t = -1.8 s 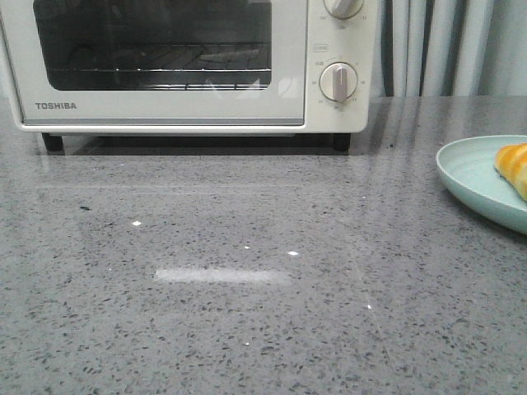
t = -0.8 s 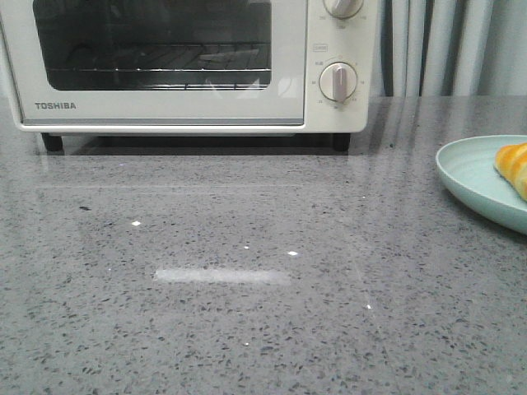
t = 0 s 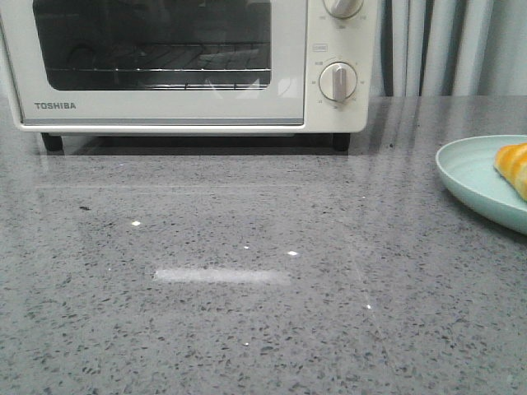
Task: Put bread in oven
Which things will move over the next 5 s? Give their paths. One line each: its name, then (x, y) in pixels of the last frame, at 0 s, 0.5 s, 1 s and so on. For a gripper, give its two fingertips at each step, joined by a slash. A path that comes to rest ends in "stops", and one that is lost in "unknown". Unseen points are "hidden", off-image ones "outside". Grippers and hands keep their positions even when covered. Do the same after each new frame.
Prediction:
toaster oven door with glass window: (156, 59) (156, 59) (156, 59) (156, 59) (156, 59) (156, 59) (156, 59) (156, 59) (156, 59) (155, 60) (154, 86)

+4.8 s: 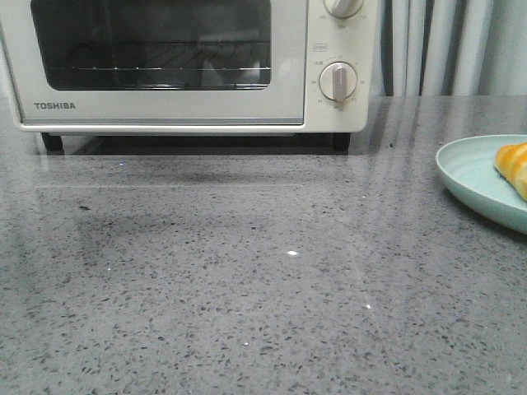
toaster oven door with glass window: (155, 60) (152, 124) (151, 163) stops
golden croissant: (515, 168) (515, 168) (515, 168) (515, 168) (515, 168) (515, 168) (515, 168) (515, 165) (501, 121) (427, 41) (326, 21)

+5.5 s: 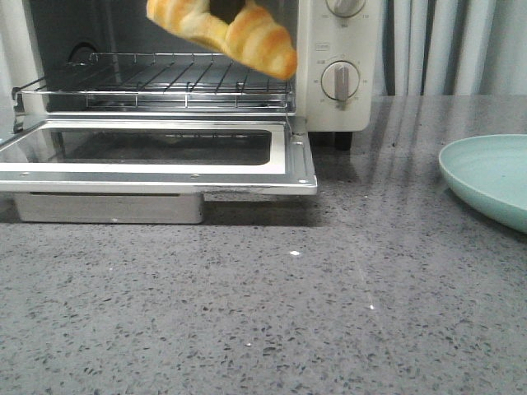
golden croissant: (223, 32) (193, 42) (185, 44) (188, 51) (191, 60) stops
right gripper: (226, 22)/(236, 16) (200, 37)/(211, 28) (192, 42)/(203, 31) (184, 51)/(203, 30) (175, 37)/(203, 17) (177, 4)/(203, 0) outside outside outside outside outside

